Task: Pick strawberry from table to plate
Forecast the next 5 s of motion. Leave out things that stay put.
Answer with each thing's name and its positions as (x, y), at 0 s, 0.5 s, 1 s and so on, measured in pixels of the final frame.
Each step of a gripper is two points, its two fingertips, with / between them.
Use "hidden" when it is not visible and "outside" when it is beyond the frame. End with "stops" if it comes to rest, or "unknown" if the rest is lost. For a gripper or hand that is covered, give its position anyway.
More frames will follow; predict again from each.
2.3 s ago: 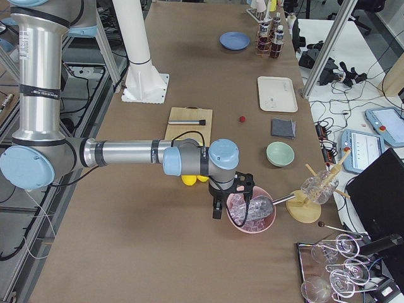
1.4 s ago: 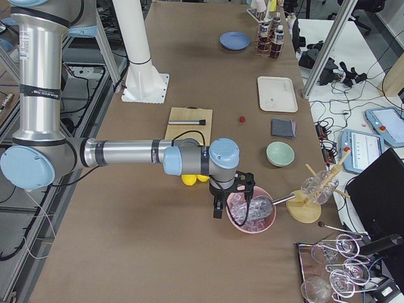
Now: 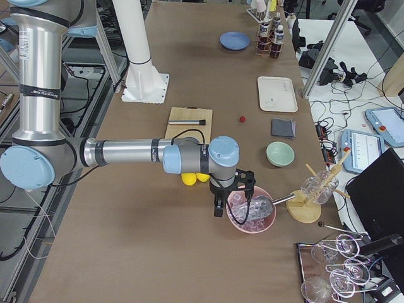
robot's left gripper: outside/(230, 2) outside/(234, 1) outside/(237, 1) outside/(238, 2) outside/(239, 4) (242, 7)/(240, 12) (241, 18)/(239, 23) (240, 24)/(238, 29) (239, 28)/(237, 34) (239, 32)/(238, 34) (240, 31)/(240, 31)
robot's right gripper: (221, 191)/(219, 213) (221, 191)/(219, 213) (224, 189)/(222, 211) (231, 180)/(231, 202) (239, 162)/(242, 182) (244, 147)/(247, 166) (246, 140)/(248, 158) (244, 138)/(245, 154) (244, 133)/(245, 150) (244, 131)/(245, 147) (244, 129)/(245, 145)

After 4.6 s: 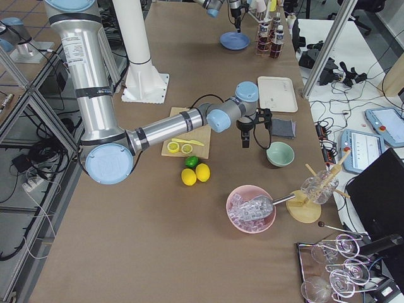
blue plate: (235, 40) (235, 40) (235, 40) (235, 40) (235, 40) (235, 41) (234, 41) (237, 38) (241, 34) (236, 47) (229, 64)
robot's left gripper: (239, 32)/(238, 33) (242, 29)/(241, 29) (244, 26)/(243, 27) (242, 26)/(240, 32) (240, 29)/(237, 34) (238, 31)/(236, 35) (237, 34)/(236, 34) (237, 31)/(237, 31) (241, 27)/(241, 27) (238, 39)/(238, 39) (227, 56)/(227, 56)
robot's right gripper: (244, 131)/(245, 147) (244, 128)/(245, 145) (243, 126)/(243, 142) (242, 127)/(242, 143) (242, 128)/(242, 143) (242, 128)/(242, 143) (242, 128)/(242, 143) (242, 127)/(243, 143) (243, 125)/(244, 141) (245, 120)/(246, 135) (243, 112)/(243, 126)

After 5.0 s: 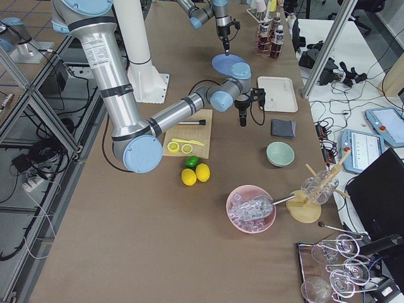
blue plate: (229, 64) (219, 76) (210, 86) stops
red strawberry: hidden hidden (242, 119) (242, 119) hidden hidden hidden (243, 119) (244, 118) (249, 113) hidden
robot's left gripper: (226, 57)/(226, 57) (215, 70)/(215, 71) (208, 76)/(208, 76) (209, 77)/(209, 78) (209, 73)/(210, 76) (214, 65)/(215, 69) (218, 57)/(218, 62) (219, 55)/(219, 60) (220, 55)/(220, 60) (223, 50)/(224, 55) (232, 39)/(232, 45)
robot's right gripper: (243, 112)/(243, 126) (243, 108)/(244, 120) (244, 106)/(244, 119) (243, 106)/(243, 118) (242, 108)/(243, 120) (242, 111)/(242, 123) (241, 113)/(242, 123) (243, 114)/(244, 123) (244, 117)/(244, 121) (250, 111)/(250, 115) (244, 95)/(244, 100)

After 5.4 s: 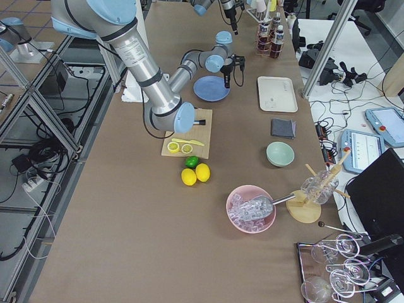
robot's left gripper: (236, 29)/(236, 35) (236, 20)/(236, 27) (236, 19)/(236, 26) (237, 20)/(237, 27) (237, 20)/(237, 27) (236, 13)/(235, 20) outside/(232, 3) outside stops
robot's right gripper: (228, 84)/(228, 88) (212, 82)/(212, 86) (210, 86)/(210, 90) (213, 79)/(213, 87) (224, 68)/(222, 79) (239, 93)/(240, 103) (236, 147)/(239, 162) (231, 185)/(233, 206) (230, 190)/(231, 212) (230, 192)/(230, 214) (229, 193)/(229, 215)

